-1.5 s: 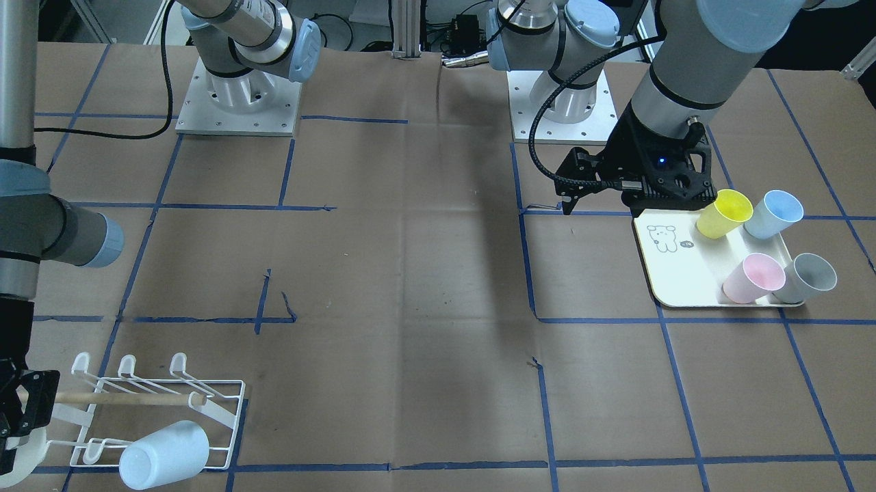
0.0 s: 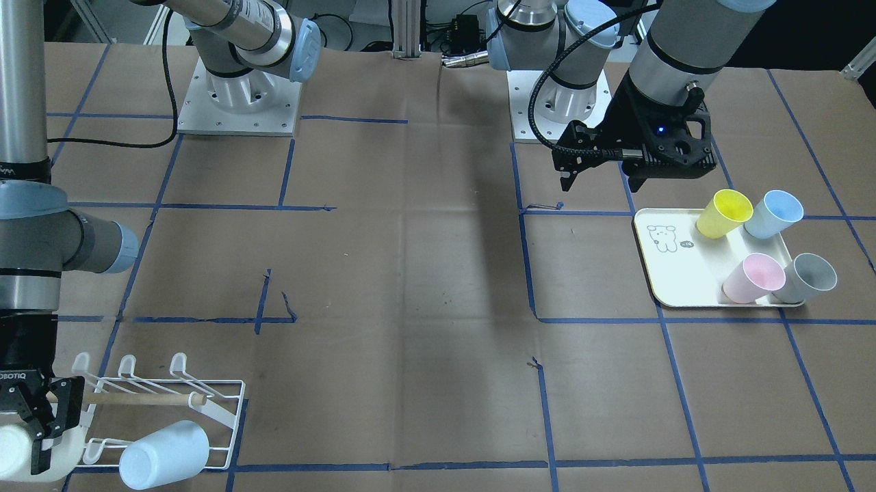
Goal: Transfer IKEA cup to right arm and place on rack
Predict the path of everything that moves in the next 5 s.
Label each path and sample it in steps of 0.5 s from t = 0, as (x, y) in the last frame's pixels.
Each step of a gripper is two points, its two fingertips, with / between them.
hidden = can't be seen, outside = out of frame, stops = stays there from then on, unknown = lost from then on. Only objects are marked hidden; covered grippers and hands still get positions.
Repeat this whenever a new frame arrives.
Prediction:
white cup: (33, 452) (45, 453) (57, 454) (64, 455) stops
robot's left gripper: (633, 186)/(571, 187) (640, 186)/(577, 188) (639, 191)/(577, 193) (638, 197)/(576, 200) (636, 203)/(574, 206) (640, 210)/(577, 213) stops
robot's right gripper: (36, 470)/outside (44, 464)/outside (23, 451)/outside (50, 411)/outside (185, 347)/(100, 353) (232, 241)/(161, 243) (231, 160)/(163, 158) (251, 151)/(185, 148) (261, 159)/(194, 157) stops

